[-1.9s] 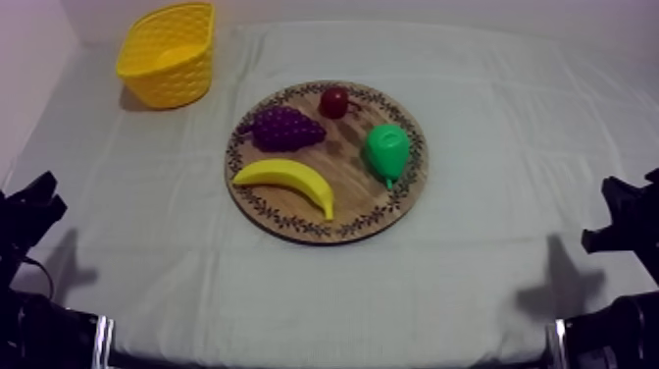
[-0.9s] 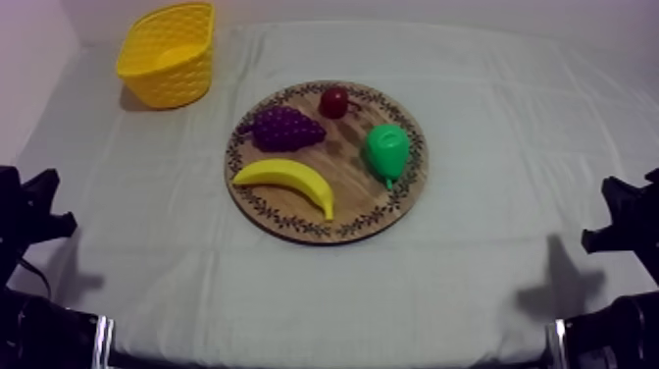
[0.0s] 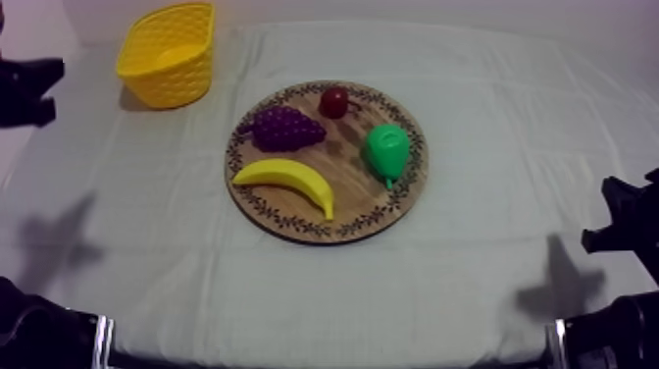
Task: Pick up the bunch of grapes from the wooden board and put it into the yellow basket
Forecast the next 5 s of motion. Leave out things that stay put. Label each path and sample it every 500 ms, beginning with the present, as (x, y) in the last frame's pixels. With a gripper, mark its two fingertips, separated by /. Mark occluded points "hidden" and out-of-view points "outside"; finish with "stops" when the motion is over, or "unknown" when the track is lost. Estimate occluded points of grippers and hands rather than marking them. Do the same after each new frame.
robot's left gripper: (61, 71)/(61, 71) (72, 6)/(72, 6) outside outside outside (251, 10)/(251, 10) (243, 13)/(243, 13) (262, 44)/(262, 44) (261, 56)/(261, 56) (248, 38)/(261, 93) (250, 64)/(266, 119)

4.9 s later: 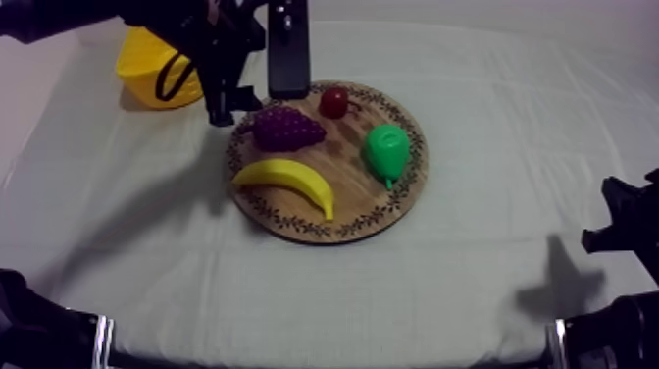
purple bunch of grapes: (283, 129) (283, 129) (283, 129) (286, 126) (280, 116) (223, 95) (154, 73) (85, 50) (81, 40) (103, 30) (131, 19)
robot's left gripper: (249, 58)/(264, 115) (257, 88)/(273, 137) (272, 105)/(287, 149) (279, 114)/(293, 153) (276, 111)/(290, 146) (232, 79)/(258, 114) (164, 62)/(205, 85) (67, 46)/(110, 48) (57, 54)/(99, 51) (100, 23)/(141, 17) (124, 2)/outside

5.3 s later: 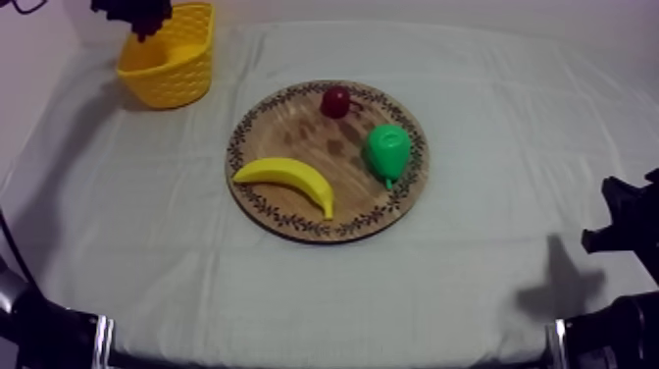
purple bunch of grapes: (148, 12) (161, 38) (168, 52) (174, 62) stops
robot's left gripper: (140, 20)/(176, 16) (156, 53)/(190, 50) (149, 52)/(191, 47) (143, 47)/(183, 42) (108, 40)/(138, 34) (53, 83)/(77, 77) (49, 138)/(52, 137) (44, 162)/(45, 162) (34, 167)/(34, 167) (54, 184)/(54, 184) (55, 186)/(55, 186)

